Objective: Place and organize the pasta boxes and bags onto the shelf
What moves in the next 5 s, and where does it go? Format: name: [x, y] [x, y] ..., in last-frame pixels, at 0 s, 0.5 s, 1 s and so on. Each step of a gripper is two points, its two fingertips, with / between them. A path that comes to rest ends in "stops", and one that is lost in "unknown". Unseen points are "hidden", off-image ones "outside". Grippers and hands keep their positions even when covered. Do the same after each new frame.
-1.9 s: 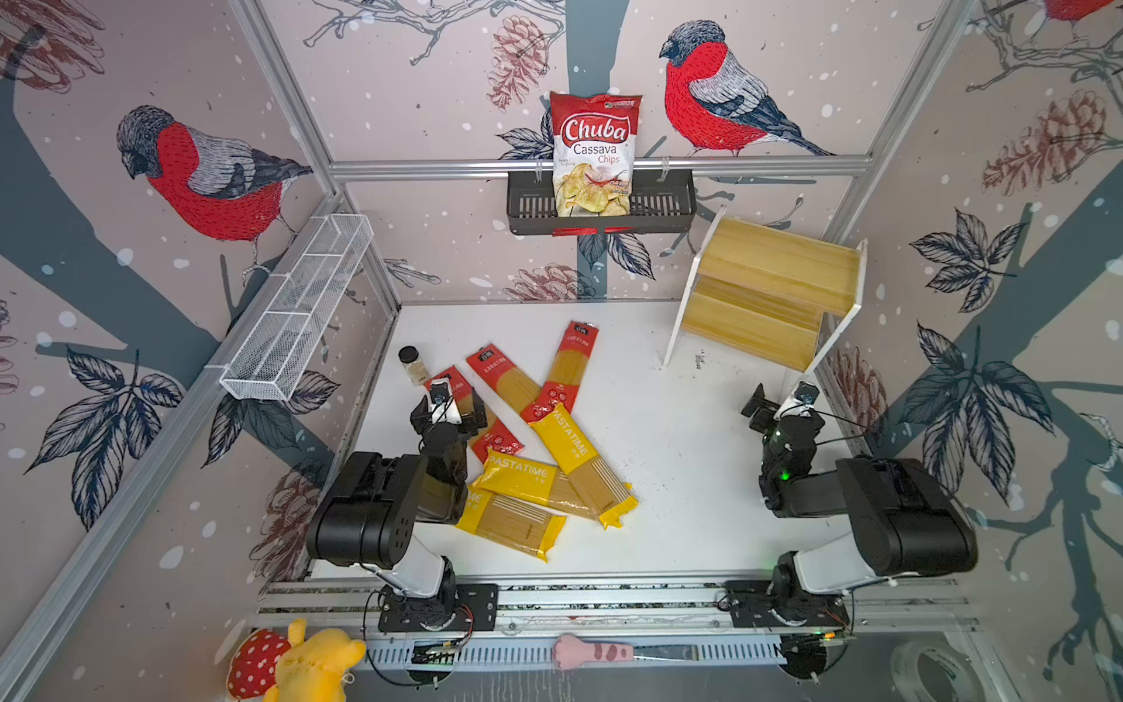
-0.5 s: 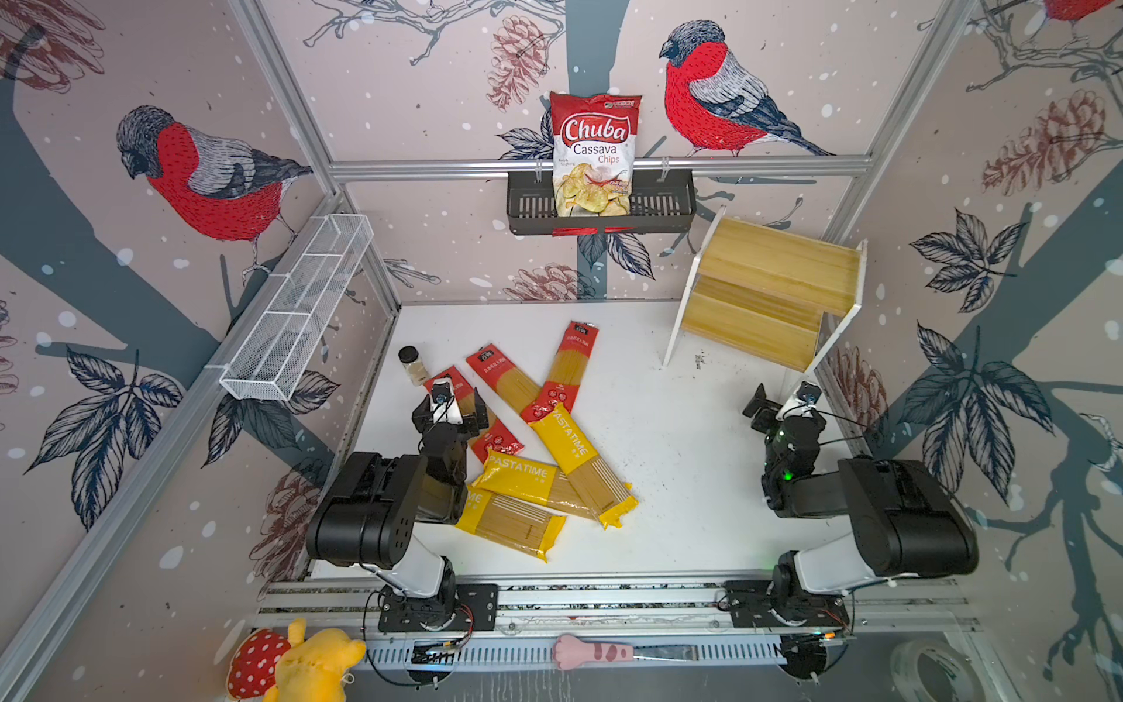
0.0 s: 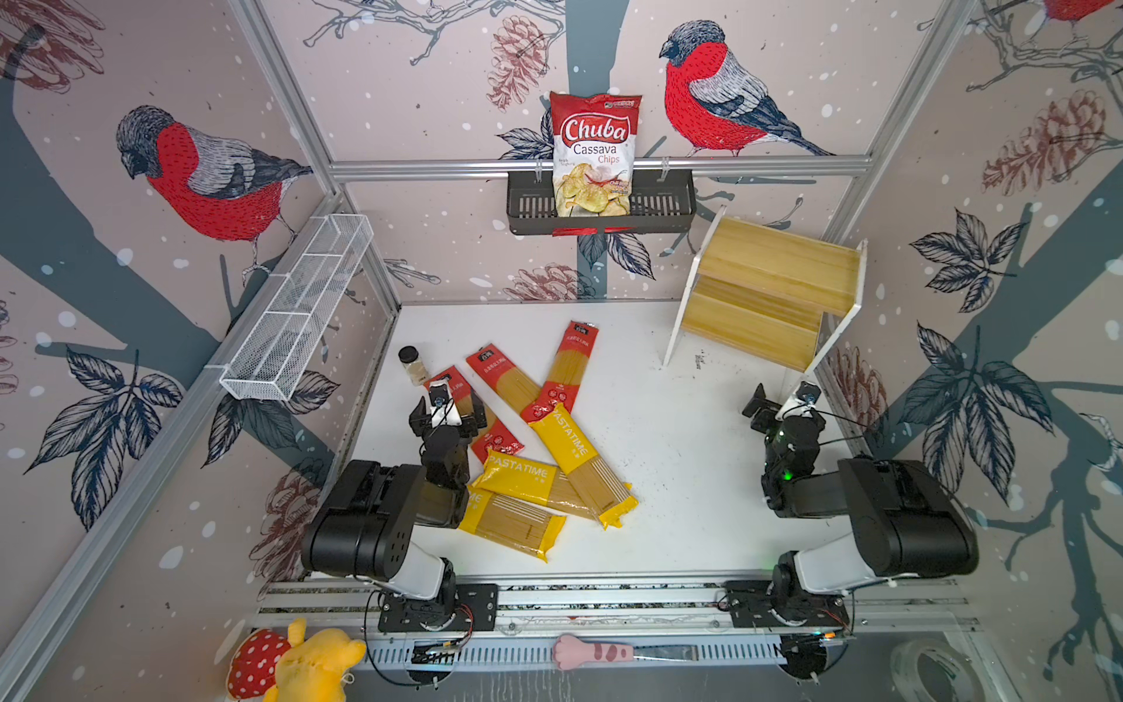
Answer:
robot's left gripper: [426, 398]/[470, 389] [424, 371]/[471, 358] [459, 379]/[493, 365] [529, 414]/[565, 411] [535, 415]/[570, 411] [528, 422]/[563, 417] [526, 425]/[561, 419] [511, 433]/[543, 426] [535, 458]/[563, 451] stops
robot's right gripper: [761, 387]/[804, 403] [758, 364]/[803, 381] [757, 364]/[788, 389] [697, 386]/[730, 402] [655, 408]/[691, 414] [619, 434]/[656, 428] [602, 450]/[637, 442] [597, 462]/[627, 452] [605, 448]/[627, 448] [589, 454]/[610, 453] [582, 457]/[600, 457]

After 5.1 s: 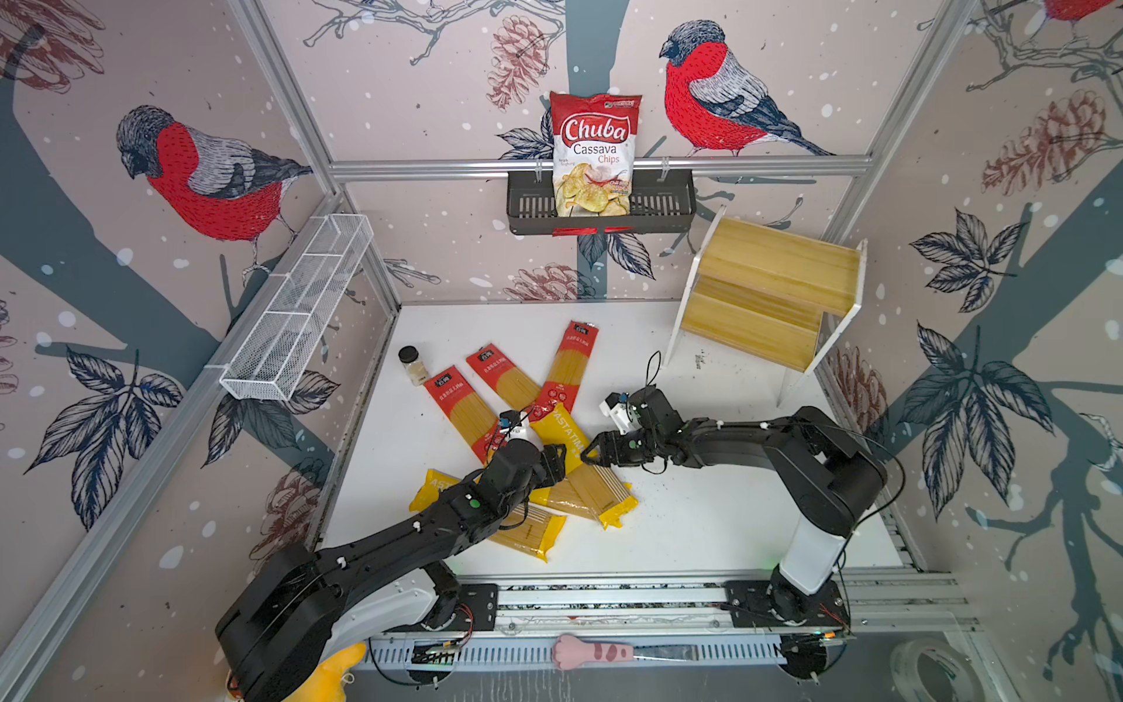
yellow spaghetti bag: [583, 463] [583, 463] [583, 463] [586, 458] [586, 436] [587, 418] [588, 410] [590, 403] [593, 394] [592, 363] [595, 366]
robot's left gripper: [537, 453]/[564, 448] [536, 457]/[560, 451] [532, 449]/[556, 443] [518, 436]/[544, 427] [524, 420]/[545, 409] [554, 399]/[567, 390] [578, 384]/[584, 383] [588, 372]/[592, 371] [596, 362]/[600, 361] [593, 332]/[595, 331] [600, 337]/[602, 336]
robot's right gripper: [582, 458]/[600, 458] [578, 453]/[592, 454] [581, 450]/[585, 450] [582, 443]/[584, 443] [586, 418]/[588, 419] [588, 400]/[589, 401] [592, 401]/[593, 402] [597, 394]/[597, 395] [596, 401]/[601, 402] [601, 431]/[606, 429] [605, 424]/[605, 422]

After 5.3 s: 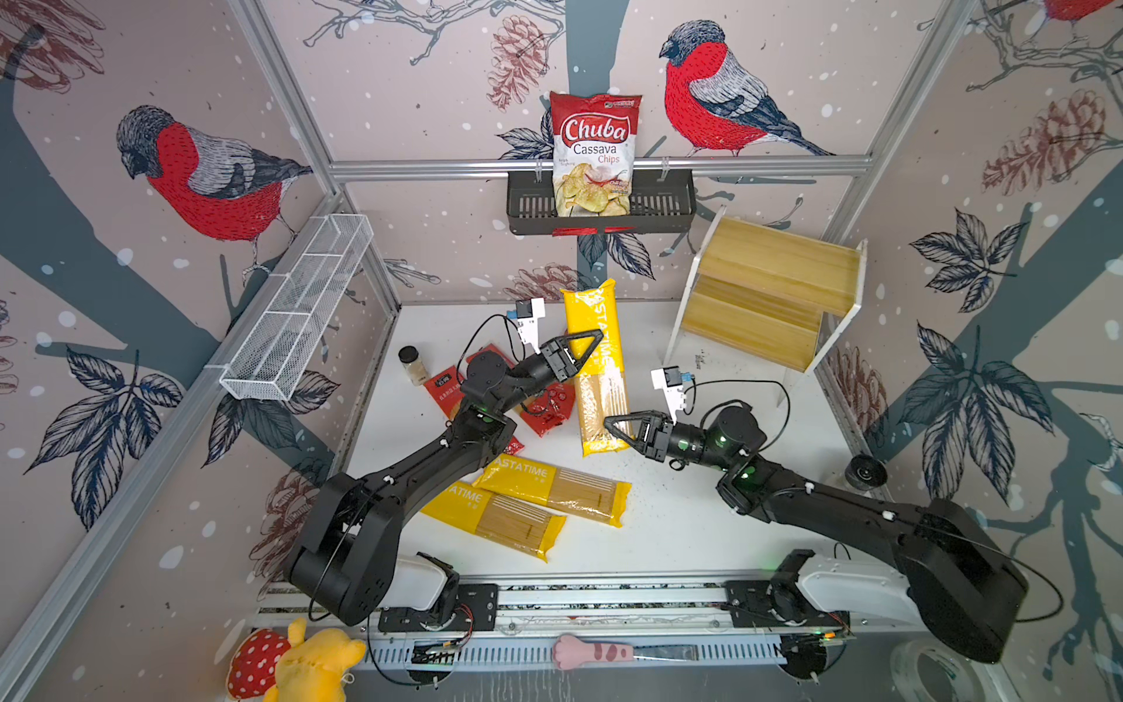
yellow spaghetti bag: [597, 367] [621, 340] [723, 253] [743, 253] [746, 261] [746, 262] [743, 253] [737, 247] stops
robot's left gripper: [599, 335]/[602, 334] [594, 355]/[598, 355] [587, 389]/[593, 390] [585, 396]/[592, 396] [588, 400]/[595, 400] [595, 402]/[603, 402] [601, 403]/[609, 403] stops
robot's right gripper: [606, 420]/[606, 419] [623, 391]/[624, 391] [701, 294]/[703, 297] [730, 283]/[731, 289] [734, 281]/[734, 295] [734, 301]/[734, 314] [745, 289]/[746, 292] [731, 288]/[731, 291] stops

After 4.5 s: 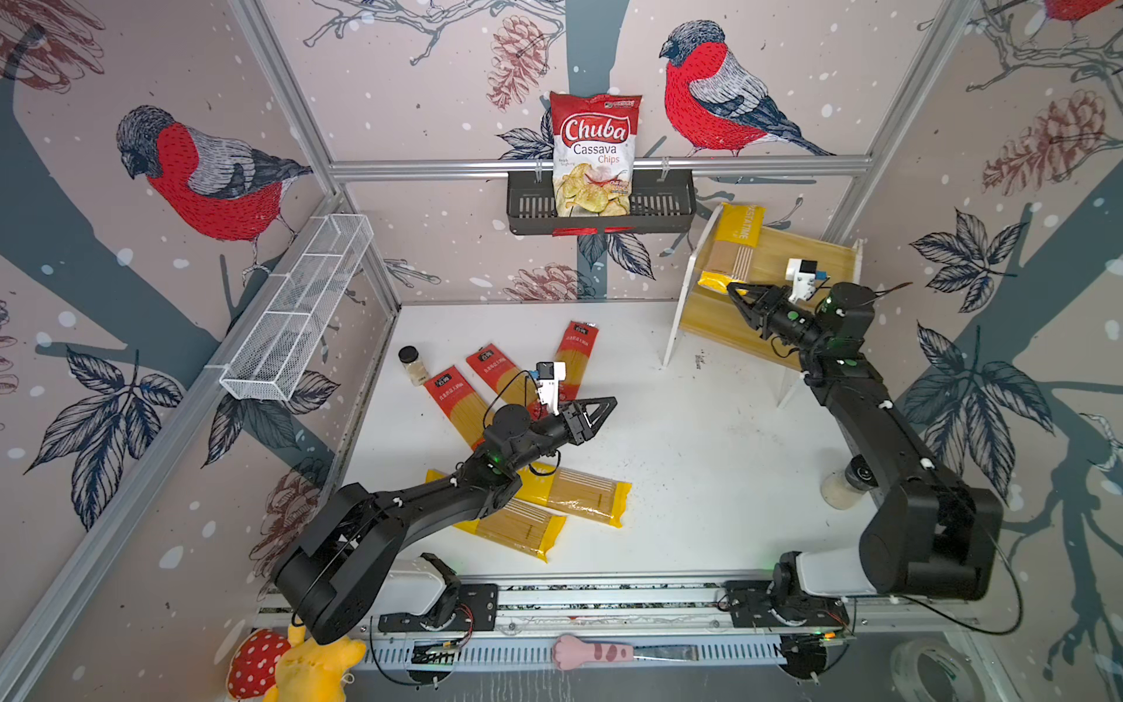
yellow spaghetti bag: [553, 488] [553, 488] [553, 488] [553, 488] [553, 488] [553, 488] [553, 488] [553, 488] [561, 486] [580, 440] [582, 422]
robot's left gripper: [607, 401]/[615, 401] [607, 401]/[616, 402] [605, 404]/[615, 404] [590, 398]/[603, 400] [563, 445]/[580, 445] [553, 472]/[570, 471] [545, 483]/[562, 481] [544, 484]/[559, 481] [541, 458]/[556, 456] [533, 436]/[549, 434] [535, 438]/[550, 435]
robot's right gripper: [729, 287]/[729, 290] [731, 287]/[731, 293] [729, 294]/[730, 309] [684, 353]/[691, 364] [602, 449]/[619, 453] [562, 451]/[579, 448] [553, 460]/[567, 456] [541, 472]/[547, 468] [551, 466]/[552, 465] [570, 425]/[570, 425] [573, 405]/[580, 406]

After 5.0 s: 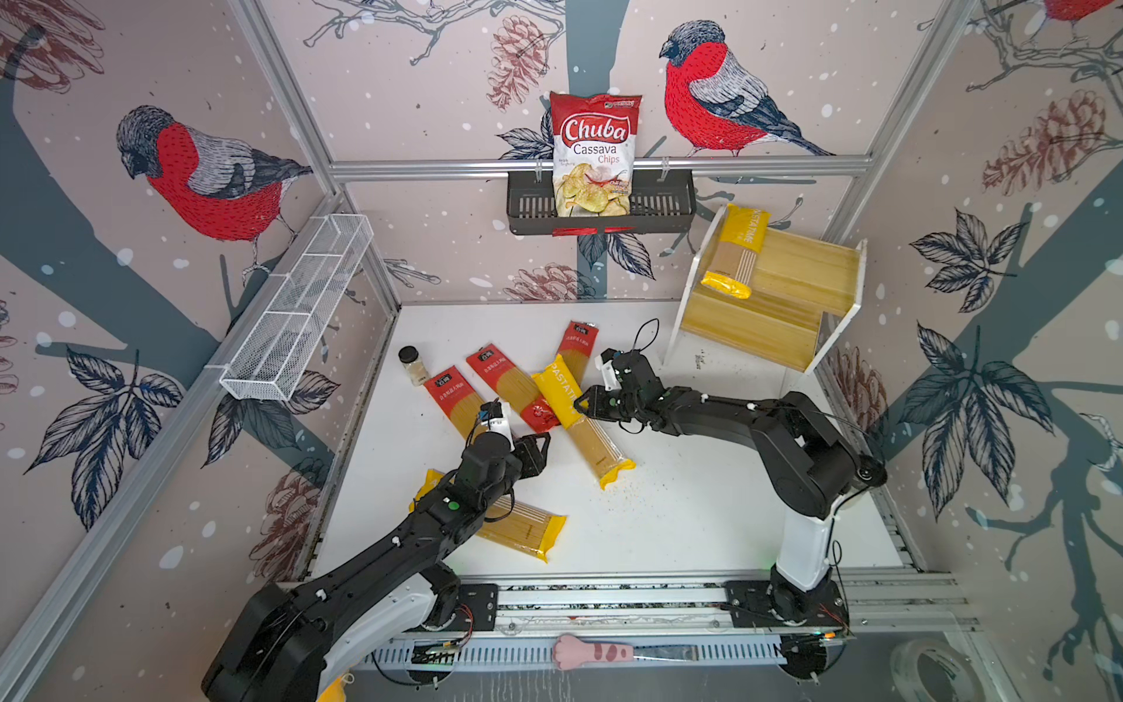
yellow spaghetti bag: [583, 421] [587, 423] [577, 436] [578, 442] [585, 442] [595, 442] [598, 428] [593, 412] [588, 410] [587, 399] [589, 374]
robot's left gripper: [534, 440]/[549, 436] [553, 442]/[569, 434] [551, 440]/[568, 433] [545, 443]/[565, 438] [569, 460]/[585, 457] [571, 455]/[586, 452] [550, 421]/[570, 417] [574, 386]/[589, 388] [588, 378]/[592, 381] [589, 378]/[593, 380] [589, 336]/[592, 338]
robot's right gripper: [574, 404]/[582, 405] [597, 431]/[616, 432] [577, 441]/[594, 443] [578, 441]/[592, 449] [583, 436]/[595, 446] [597, 440]/[599, 441] [601, 425]/[603, 425] [596, 409]/[597, 408] [592, 415]/[593, 414] [592, 418]/[594, 416] [599, 429]/[607, 424]

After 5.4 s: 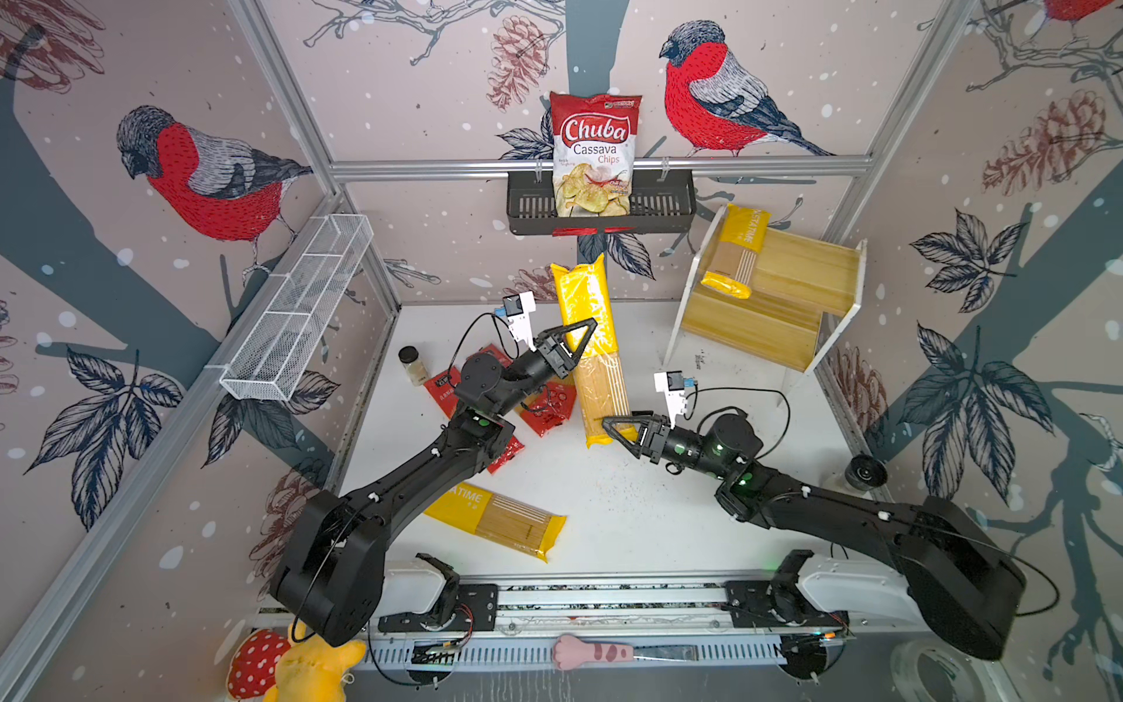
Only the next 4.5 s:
yellow spaghetti bag: [593, 351] [595, 348] [600, 342] [656, 303] [742, 245] [799, 220] [793, 246] [783, 261] stops
robot's left gripper: [590, 320]/[593, 320] [592, 317]/[595, 317] [592, 317]/[598, 317] [592, 321]/[599, 322] [591, 367]/[601, 368] [590, 397]/[601, 397] [590, 401]/[601, 402] stops
robot's right gripper: [604, 421]/[608, 416] [602, 411]/[603, 409] [609, 405]/[609, 403] [627, 379]/[627, 378] [689, 313]/[692, 314] [787, 269]/[789, 274] [770, 292]/[769, 299] [775, 285]/[772, 301] [779, 297]/[778, 307] [781, 292]/[780, 299]

